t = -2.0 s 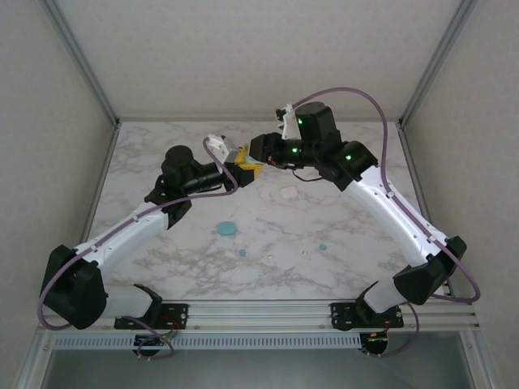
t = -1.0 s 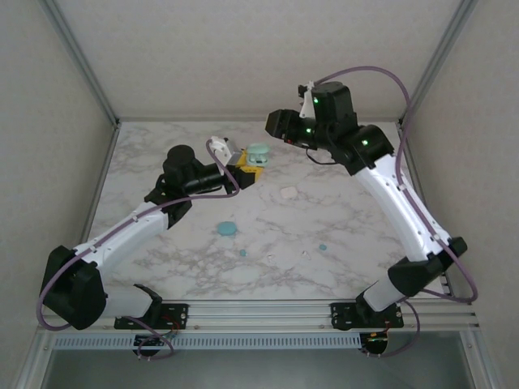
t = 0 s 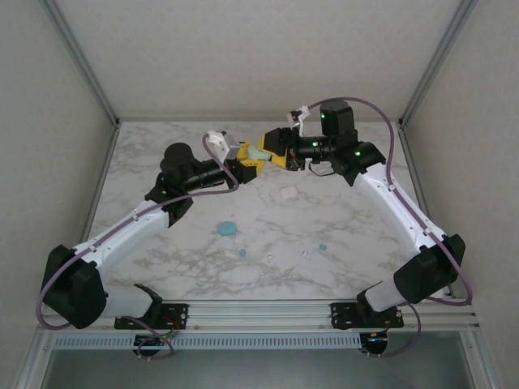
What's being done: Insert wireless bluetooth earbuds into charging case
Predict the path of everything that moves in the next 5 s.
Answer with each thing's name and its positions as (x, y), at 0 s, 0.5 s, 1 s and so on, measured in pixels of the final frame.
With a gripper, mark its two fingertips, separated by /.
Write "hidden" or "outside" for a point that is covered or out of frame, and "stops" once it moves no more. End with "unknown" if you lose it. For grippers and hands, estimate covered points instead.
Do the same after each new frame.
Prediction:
mint green charging case: (259, 153) (259, 152) (258, 167) (257, 182) (255, 191) (258, 192) stops
robot's left gripper: (260, 151)/(264, 161) (261, 148)/(265, 159) (258, 146)/(267, 164) (225, 162)/(241, 181) (207, 163)/(227, 178) (210, 165)/(230, 180) (213, 165)/(232, 180) (214, 165)/(233, 180) (216, 164)/(235, 179) stops
robot's right gripper: (257, 147)/(265, 156) (257, 147)/(259, 153) (259, 149)/(261, 153) (258, 161)/(262, 165) (249, 184)/(254, 187) (254, 187)/(263, 191) (264, 182)/(278, 184) (275, 179)/(289, 179) (279, 193)/(292, 193) (283, 202)/(298, 198) (282, 204)/(295, 198)

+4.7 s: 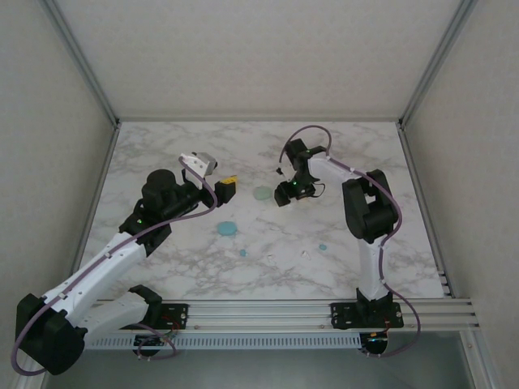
white charging case: hidden hidden hidden (281, 170) (278, 172) (278, 172) (277, 172) (277, 172) (270, 164) (264, 156) (259, 149)
robot's left gripper: (218, 162)/(236, 177) (218, 162)/(237, 177) (218, 157)/(237, 169) (242, 152)/(256, 162) (262, 165)/(273, 176) (274, 167)/(281, 176) (276, 169)/(281, 175) (278, 171)/(281, 175) (269, 156)/(272, 161) (260, 155)/(263, 160) (258, 149)/(261, 155)
robot's right gripper: (281, 203)/(295, 198) (282, 205)/(294, 198) (284, 203)/(293, 197) (277, 181)/(286, 169) (274, 176)/(282, 164) (273, 176)/(282, 163) (273, 178)/(281, 165) (273, 179)/(282, 166) (283, 174)/(299, 158) (275, 153)/(282, 151) (268, 150)/(273, 150)

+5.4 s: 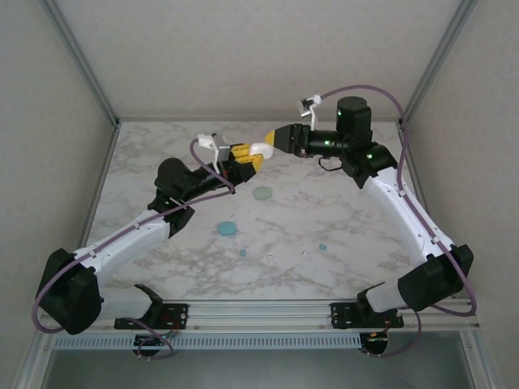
white charging case: (261, 151) (259, 149) (259, 149) (261, 149) (262, 148) (257, 152) (245, 152) (240, 152) stops
robot's left gripper: (259, 151)/(262, 156) (258, 149)/(261, 155) (258, 149)/(261, 155) (260, 151)/(263, 156) (261, 152)/(264, 158) (256, 156)/(259, 162) (244, 158)/(248, 164) (237, 156)/(241, 162) stops
robot's right gripper: (266, 140)/(272, 141) (269, 149)/(275, 146) (267, 148)/(274, 146) (268, 142)/(276, 141) (269, 139)/(280, 139) (311, 180)/(325, 184) (295, 243)/(311, 240) (294, 254)/(308, 248) (295, 258)/(307, 252) stops

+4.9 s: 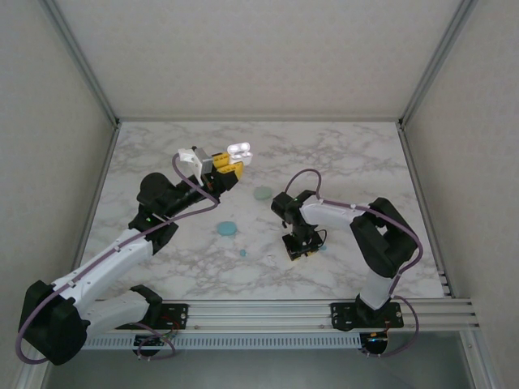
white charging case: (240, 153) (241, 154) (250, 156) (259, 158) (263, 158) (264, 157) (264, 156) (263, 156) (263, 155) (263, 154) (245, 152)
white earbud: (304, 255) (304, 255) hidden hidden hidden hidden hidden hidden hidden (268, 155) (251, 152)
robot's left gripper: (238, 157)/(241, 163) (239, 158)/(242, 163) (244, 158)/(247, 163) (258, 161)/(261, 166) (264, 161)/(267, 166) (265, 160)/(267, 165) (264, 158)/(267, 163) (264, 158)/(267, 163) (264, 158)/(267, 163) (263, 158)/(266, 163) (242, 155)/(246, 160)
robot's right gripper: (296, 258)/(305, 255) (297, 257)/(305, 255) (292, 216)/(301, 214) (283, 158)/(292, 156) (273, 151)/(282, 149) (269, 148)/(278, 147) (265, 151)/(273, 149) (263, 153)/(274, 150) (260, 155)/(276, 152) (270, 151)/(287, 149) (289, 182)/(304, 182)

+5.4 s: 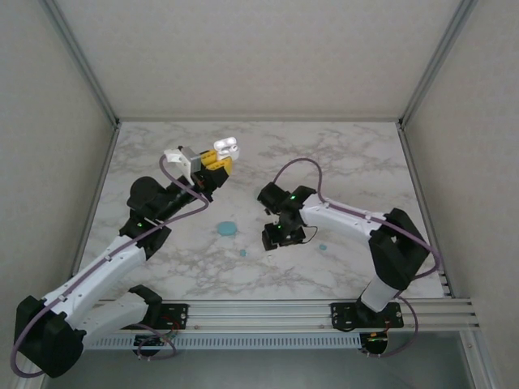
white charging case: (227, 149) (226, 150) (225, 150) (226, 150) (231, 152) (242, 156) (251, 158) (260, 160) (264, 161) (263, 160) hidden
white earbud: (233, 149) (232, 150) (231, 150) (232, 150) (237, 152) (247, 155) hidden hidden hidden hidden hidden
robot's left gripper: (225, 153)/(229, 158) (222, 154)/(227, 158) (223, 154)/(227, 159) (225, 155)/(229, 159) (225, 155)/(229, 159) (235, 158)/(239, 162) (258, 162)/(261, 167) (263, 164)/(266, 168) (264, 164)/(267, 169) (262, 160)/(265, 165) (262, 159)/(266, 164)
robot's right gripper: (269, 247)/(284, 244) (264, 258)/(278, 254) (263, 259)/(274, 255) (265, 259)/(274, 255) (266, 255)/(273, 253) (273, 196)/(282, 196) (273, 152)/(281, 153) (265, 146)/(273, 148) (259, 149)/(267, 151) stops

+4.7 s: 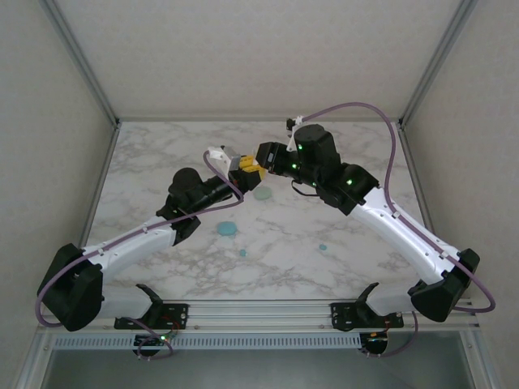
white charging case: (262, 160) hidden hidden hidden hidden hidden (265, 156) (267, 159) (268, 166) (274, 180) hidden
robot's left gripper: (262, 160)/(265, 165) (262, 159)/(266, 164) (262, 157)/(265, 162) (262, 155)/(266, 160) (261, 154)/(265, 159) (261, 154)/(265, 158) (263, 158)/(267, 163) (265, 162)/(268, 168) (264, 161)/(268, 167) (272, 172)/(276, 176) (284, 196)/(288, 197)
robot's right gripper: (257, 150)/(265, 152) (255, 149)/(262, 151) (254, 146)/(262, 149) (253, 146)/(260, 148) (255, 146)/(264, 148) (253, 145)/(265, 147) (274, 126)/(288, 128) (262, 140)/(277, 142) (271, 151)/(285, 152) (308, 169)/(325, 173) (317, 182)/(333, 188)

